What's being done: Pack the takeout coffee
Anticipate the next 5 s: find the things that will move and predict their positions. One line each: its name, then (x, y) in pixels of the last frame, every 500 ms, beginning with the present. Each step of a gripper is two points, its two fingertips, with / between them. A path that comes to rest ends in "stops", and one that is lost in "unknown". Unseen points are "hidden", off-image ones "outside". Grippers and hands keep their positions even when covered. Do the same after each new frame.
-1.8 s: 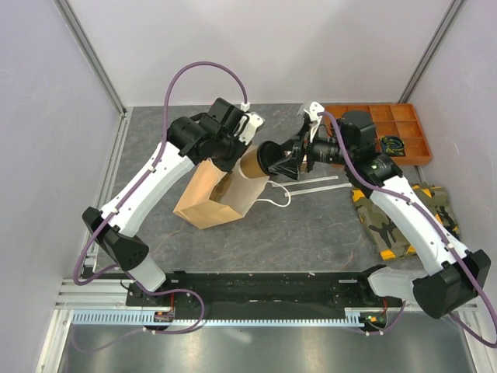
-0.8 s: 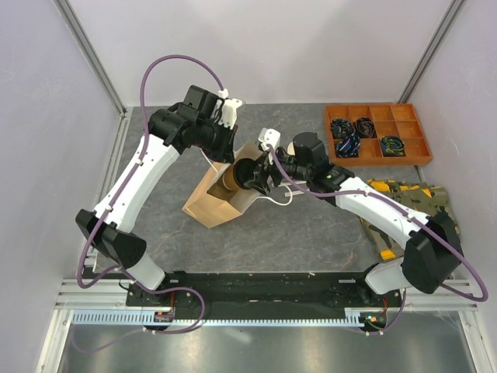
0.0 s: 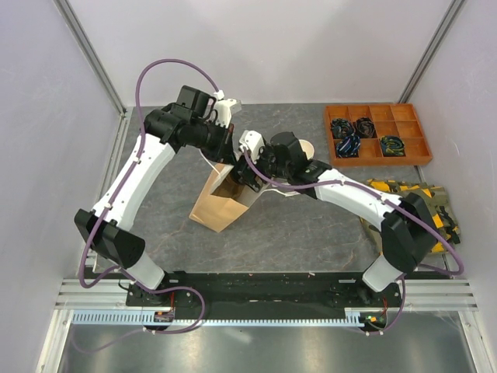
brown paper bag: (226, 192) (222, 190) (219, 189) (213, 188) (212, 191) (221, 198) (226, 203) (226, 204) (242, 211) (251, 215) (254, 216)
brown paper coffee cup: (235, 178) hidden hidden hidden hidden (227, 191) (228, 194) (229, 197) (239, 208) (247, 215) (250, 218)
black cup lid: (244, 173) (236, 171) (228, 169) (221, 167) (221, 171) (230, 182) (237, 191) (239, 195) (250, 205) (256, 212) (260, 215)
cardboard cup carrier: (224, 194) hidden hidden hidden hidden hidden hidden hidden (248, 228) (251, 230) (255, 233)
robot's left gripper: (236, 163)/(236, 163) (228, 158)/(228, 158) (217, 153)/(217, 153) (206, 153)/(206, 153) (202, 157)/(203, 157) (195, 162)/(206, 164) (210, 168)/(213, 174) (213, 164)/(212, 172) (190, 126)/(193, 131) (191, 141)/(197, 144) (192, 144)/(197, 147)
robot's right gripper: (241, 179)/(252, 159) (236, 178)/(246, 159) (227, 174)/(235, 155) (219, 176)/(226, 158) (223, 183)/(227, 163) (236, 194)/(237, 174) (245, 193)/(245, 191) (247, 194)/(247, 192) (252, 196)/(252, 195) (258, 201)/(257, 200) (259, 203)/(257, 201)

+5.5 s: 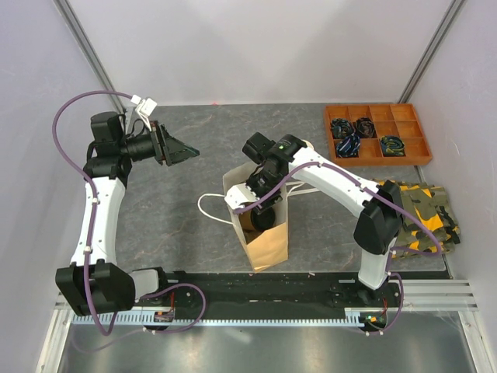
robot's left gripper: (193, 148)/(199, 152) (193, 150)/(199, 153) (193, 151)/(199, 155) (193, 152)/(199, 157) (193, 152)/(199, 157) (196, 160)/(201, 164) (203, 177)/(208, 182) (223, 167)/(231, 175) (228, 173)/(235, 180) (232, 173)/(238, 179) (231, 185)/(234, 189)
robot's right gripper: (263, 209)/(252, 197) (261, 207)/(252, 198) (256, 203)/(249, 198) (254, 202)/(249, 198) (252, 200)/(246, 195) (252, 197)/(252, 196) (256, 201)/(256, 201) (257, 202)/(257, 202) stops

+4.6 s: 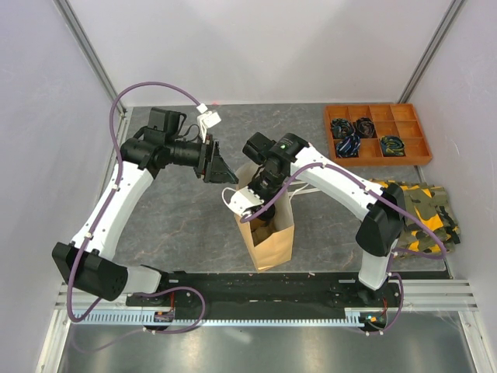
robot's left gripper: (233, 174)/(238, 181) (231, 187)/(233, 190) (229, 192)/(229, 192) (224, 162)/(226, 169) (233, 182)/(235, 188) (231, 193)/(231, 195) (230, 195)/(230, 195) (228, 197)/(228, 197) (223, 193)/(223, 193) stops

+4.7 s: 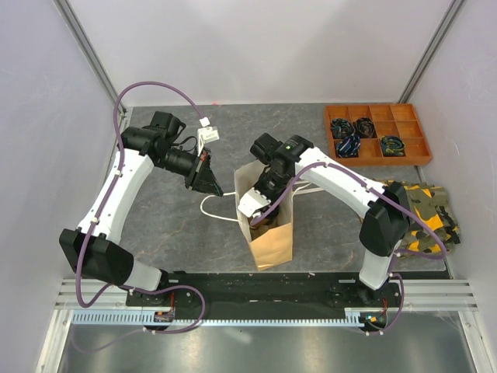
robot's right gripper: (263, 201)/(263, 201) (262, 201)/(262, 201) (259, 199)/(258, 199) (271, 206)/(252, 189) (277, 208)/(257, 192) (274, 207)/(259, 196) (270, 202)/(259, 193) (268, 195)/(261, 190) (276, 203)/(254, 186) (276, 206)/(257, 191) (270, 200)/(264, 195)

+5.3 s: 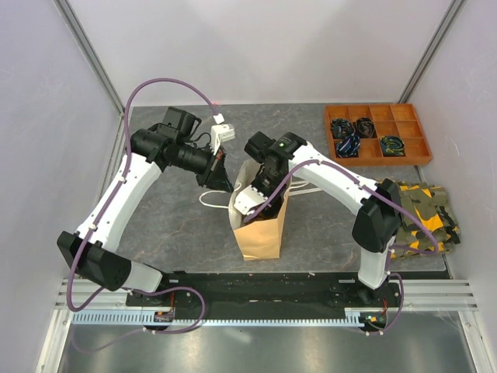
brown paper bag: (259, 210) (263, 204) (266, 198) (265, 193) (265, 192) stops
brown paper coffee cup: hidden hidden hidden hidden (249, 175) (253, 168) (254, 157) (252, 147) (239, 147) (228, 148) (221, 148)
black cup lid: (268, 207) hidden hidden hidden hidden hidden hidden (263, 158) (253, 157) (243, 158) (235, 157)
robot's left gripper: (234, 190)/(234, 190) (233, 185)/(233, 185) (233, 185)/(233, 185) (233, 193)/(233, 193) (233, 193)/(233, 193) (231, 185)/(238, 195) (228, 159)/(241, 185) (227, 140)/(233, 177) (216, 125)/(220, 160) (211, 133)/(208, 163) (217, 132)/(210, 159)
robot's right gripper: (269, 198)/(263, 193) (269, 196)/(263, 192) (270, 193)/(265, 188) (265, 183)/(260, 177) (265, 178)/(261, 172) (270, 173)/(266, 167) (272, 161)/(269, 154) (272, 158)/(269, 150) (262, 154)/(259, 146) (249, 153)/(246, 146) (241, 154)/(238, 147)

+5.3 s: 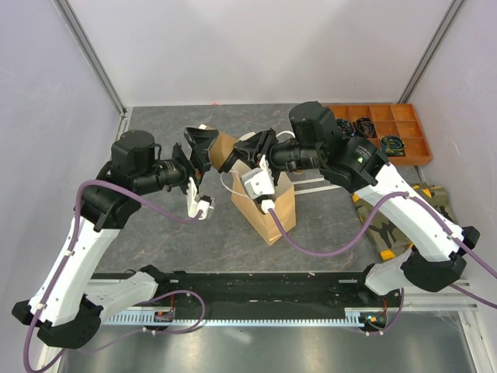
brown paper coffee cup: (217, 148) (214, 147) (207, 134) (198, 112) (184, 128) (183, 127) (182, 123) (182, 125) (176, 140) (178, 159) (190, 186)
black cup lid: (231, 157) (230, 158) (222, 138) (209, 103) (190, 109) (189, 108) (207, 121) (201, 116) (205, 104) (229, 91) (251, 97)
robot's left gripper: (219, 134)/(212, 159) (219, 139)/(214, 153) (212, 129)/(216, 147) (191, 104)/(206, 118) (178, 118)/(193, 128) (179, 115)/(194, 126) (183, 112)/(197, 124) (180, 114)/(194, 124) (166, 135)/(181, 141) (181, 152)/(190, 155) (189, 157)/(196, 163)
robot's right gripper: (237, 154)/(234, 147) (234, 155)/(230, 149) (235, 152)/(233, 115) (235, 114)/(253, 73) (226, 62)/(245, 39) (205, 96)/(212, 82) (204, 105)/(206, 97) (202, 99)/(202, 99) (209, 86)/(209, 86) (246, 65)/(246, 65) (272, 80)/(272, 80)

